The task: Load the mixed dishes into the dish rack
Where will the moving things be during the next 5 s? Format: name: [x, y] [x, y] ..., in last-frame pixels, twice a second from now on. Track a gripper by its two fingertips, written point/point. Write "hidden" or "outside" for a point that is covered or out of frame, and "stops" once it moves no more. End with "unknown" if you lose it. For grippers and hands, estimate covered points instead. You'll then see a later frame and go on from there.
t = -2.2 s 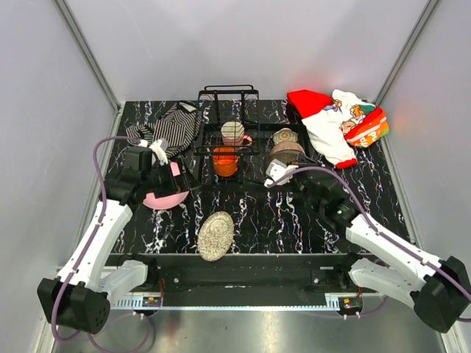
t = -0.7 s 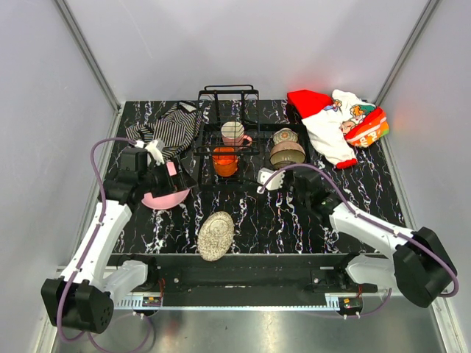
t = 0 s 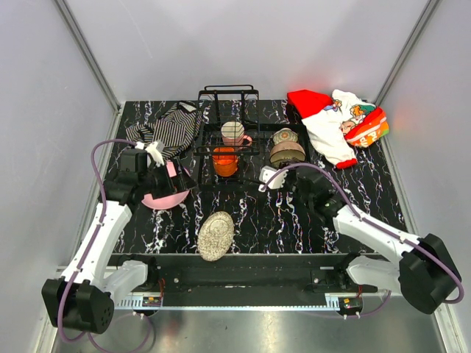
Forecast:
robot's left gripper: [175, 190]/[195, 184] [175, 189]/[195, 184] [175, 189]/[195, 184] [176, 189]/[195, 183] [176, 204]/[195, 197] [169, 207]/[189, 197] [169, 201]/[186, 192] [172, 188]/[192, 186] [168, 196]/[188, 194] [155, 199]/[174, 188] [140, 211]/[152, 196]
robot's right gripper: [290, 169]/[293, 158] [288, 156]/[299, 143] [283, 152]/[298, 143] [250, 208]/[263, 203] [233, 233]/[247, 234] [230, 230]/[244, 234] [245, 228]/[256, 231] [254, 230]/[265, 234] [255, 229]/[266, 233] [258, 231]/[268, 235] [258, 231]/[269, 235]

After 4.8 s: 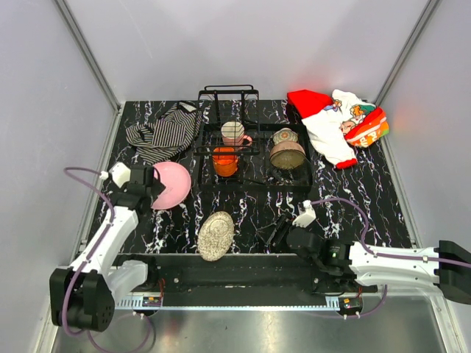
pink plate: [166, 185] [166, 185] [169, 189] [156, 177] [143, 165] [128, 143] [145, 127] [168, 122] [184, 121] [192, 116] [209, 102]
robot's left gripper: [140, 204]/[155, 187] [141, 216]/[150, 202] [143, 205]/[145, 201] [145, 196]/[145, 196] [129, 191]/[129, 191] [105, 175]/[105, 175] [126, 144]/[126, 144] [145, 138]/[145, 138] [160, 139]/[160, 139] [160, 141]/[166, 135] [162, 139]/[171, 131]
robot's right gripper: [258, 231]/[269, 235] [259, 230]/[269, 234] [261, 229]/[271, 233] [266, 228]/[276, 233] [267, 229]/[278, 233] [259, 204]/[276, 204] [230, 143]/[248, 135] [208, 145]/[223, 134] [210, 129]/[215, 126] [215, 120]/[217, 120] [239, 102]/[240, 102]

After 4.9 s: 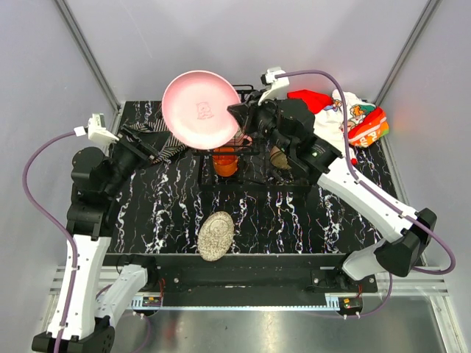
pink plate: [201, 110] [231, 78] [236, 70] [225, 90] [224, 89] [224, 95] stops
robot's left gripper: [161, 139]/[170, 131] [162, 139]/[174, 129] [166, 142]/[177, 131] [168, 144]/[179, 133] [166, 144]/[176, 133] [166, 147]/[176, 135] [165, 146]/[175, 135] [162, 149]/[172, 138] [169, 171]/[180, 159] [192, 215]/[209, 207] [194, 227]/[210, 221]
robot's right gripper: [233, 106]/[233, 106] [261, 75]/[261, 75] [262, 64]/[262, 64] [247, 79]/[247, 79] [247, 77]/[248, 77] [247, 85]/[248, 85] [245, 96]/[260, 82] [244, 91]/[266, 70] [260, 120]/[284, 107] [280, 169]/[302, 166] [282, 174]/[304, 172]

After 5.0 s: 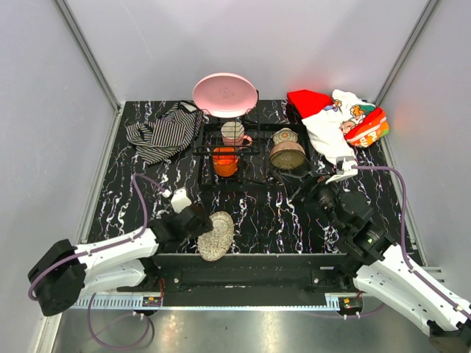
speckled beige plate: [216, 236] [223, 230] [227, 232] [236, 227] [242, 226] [244, 225] [244, 225] [257, 219] [282, 159] [251, 114] [225, 102]
robot's left gripper: [194, 227]/[210, 221] [205, 226]/[207, 225] [212, 228]/[212, 228] [220, 221]/[220, 221] [226, 220]/[226, 220] [228, 217]/[228, 217] [228, 217]/[228, 217] [217, 212]/[231, 209] [208, 210]/[223, 206] [207, 211]/[223, 207] [205, 212]/[222, 209]
robot's right gripper: [282, 174]/[304, 172] [280, 176]/[301, 174] [281, 186]/[302, 187] [271, 209]/[289, 212] [257, 216]/[271, 220] [252, 221]/[258, 223] [256, 225]/[256, 225] [273, 219]/[273, 219] [306, 166]/[306, 166] [264, 106]/[264, 106] [230, 90]/[230, 90]

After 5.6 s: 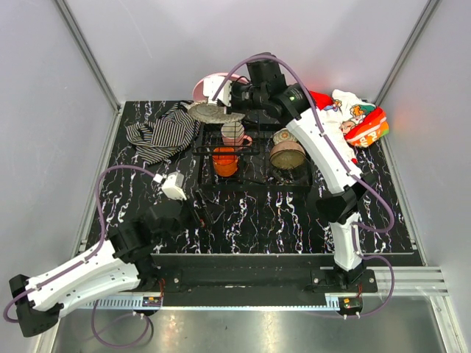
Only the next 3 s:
speckled beige plate: [216, 113] [224, 116] [226, 118] [230, 121] stops
robot's left gripper: [202, 211]/[223, 207] [202, 212]/[223, 208] [201, 211]/[222, 208] [199, 210]/[220, 206] [199, 210]/[219, 206] [197, 212]/[218, 207] [189, 202]/[214, 198]
robot's right gripper: [221, 101]/[221, 101] [227, 106]/[227, 106] [227, 111]/[227, 111] [225, 119]/[226, 100] [219, 118]/[223, 97] [222, 127]/[237, 98] [277, 184]/[300, 172]

